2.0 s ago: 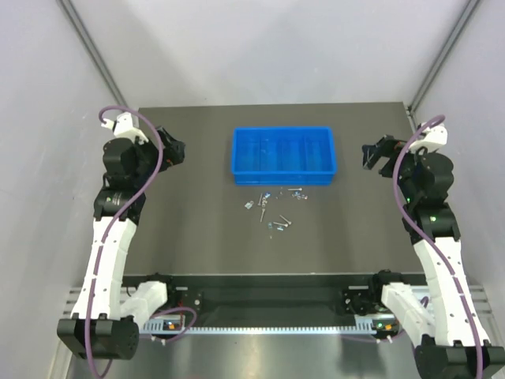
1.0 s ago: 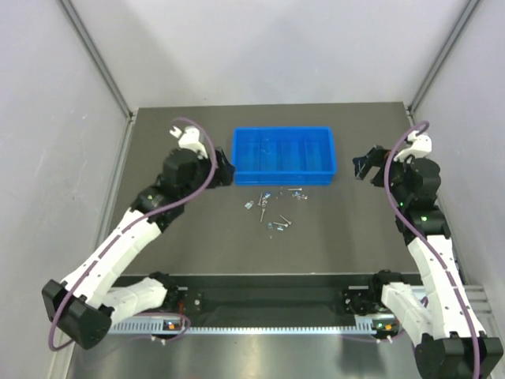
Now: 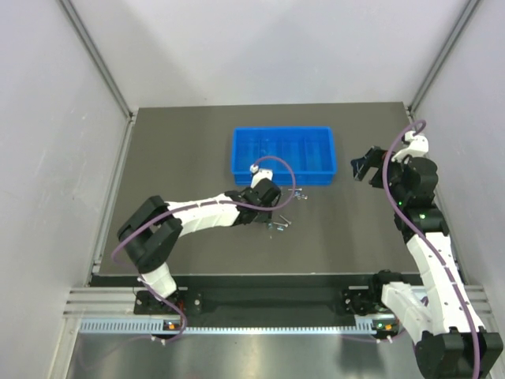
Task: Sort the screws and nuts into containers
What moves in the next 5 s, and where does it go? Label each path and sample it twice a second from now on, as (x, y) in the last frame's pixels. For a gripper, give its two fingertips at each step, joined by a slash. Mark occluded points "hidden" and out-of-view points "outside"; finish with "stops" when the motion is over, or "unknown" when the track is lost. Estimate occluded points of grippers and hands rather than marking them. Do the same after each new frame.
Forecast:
robot's left gripper: (256, 214)/(267, 215) (259, 215)/(263, 216) (260, 203)/(261, 204) (236, 143)/(237, 143) (241, 155)/(250, 155) (270, 168)/(292, 173) (276, 210)/(295, 215) (274, 219)/(291, 222) (279, 218)/(290, 219) (285, 216)/(286, 216) (282, 200)/(282, 200)
robot's right gripper: (354, 160)/(381, 165) (353, 161)/(380, 165) (351, 161)/(378, 166) (347, 162)/(373, 167) (348, 163)/(374, 168) (349, 164)/(375, 170) (349, 168)/(375, 173) stops

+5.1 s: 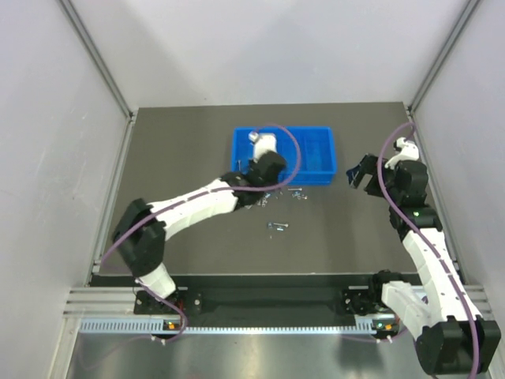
silver screw: (260, 199) (260, 199) (260, 199) (260, 199) hidden hidden hidden hidden hidden hidden (257, 149)
robot's left gripper: (270, 177)/(271, 177) (240, 150)/(241, 150) (236, 152)/(256, 151) (255, 188)/(267, 189) (257, 199)/(263, 200) (255, 198)/(260, 199) (260, 197)/(260, 197) (254, 165)/(254, 165) (246, 152)/(247, 152) (241, 155)/(256, 156) (271, 213)/(282, 220)

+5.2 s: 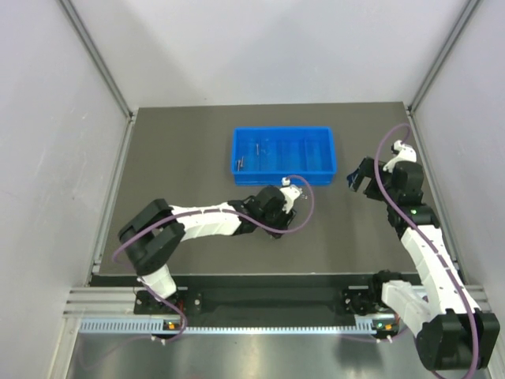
robot's left gripper: (277, 223)/(286, 231) (278, 219)/(286, 227) (283, 218)/(283, 218) (281, 194)/(281, 194) (249, 138)/(249, 138) (245, 147)/(256, 148) (287, 188)/(297, 193) (283, 205)/(294, 210) (285, 195)/(295, 199) (285, 185)/(295, 188) (290, 186)/(300, 191)

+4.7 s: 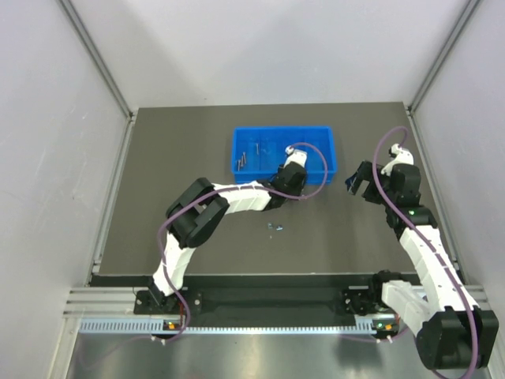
robot's left gripper: (286, 186)/(296, 189) (291, 186)/(302, 192) (295, 182)/(308, 188) (295, 182)/(306, 187) (282, 162)/(295, 164) (245, 144)/(257, 143) (243, 151)/(260, 150) (244, 146)/(265, 147) (237, 190)/(258, 193) (238, 200)/(257, 203) (237, 202)/(256, 203)

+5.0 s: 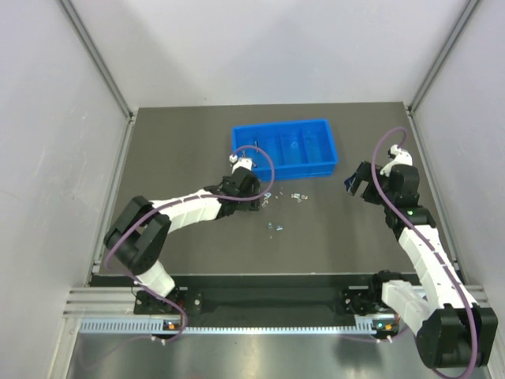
robot's left gripper: (237, 202)/(256, 203) (239, 204)/(255, 205) (244, 205)/(251, 206) (246, 203)/(249, 203) (250, 183)/(255, 183) (244, 193)/(258, 195) (243, 193)/(257, 192) (246, 192)/(256, 191) (247, 192)/(252, 192) (263, 152)/(268, 152) (271, 152)/(275, 152)

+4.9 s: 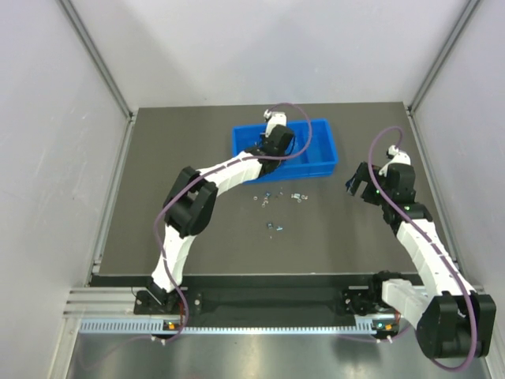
robot's left gripper: (271, 151)/(276, 151) (260, 154)/(278, 156) (267, 203)/(282, 204) (274, 223)/(287, 223) (273, 227)/(285, 227) (276, 227)/(280, 227) (282, 197)/(287, 197) (267, 133)/(271, 133) (264, 147)/(277, 146) (267, 170)/(283, 171) (260, 214)/(274, 222)

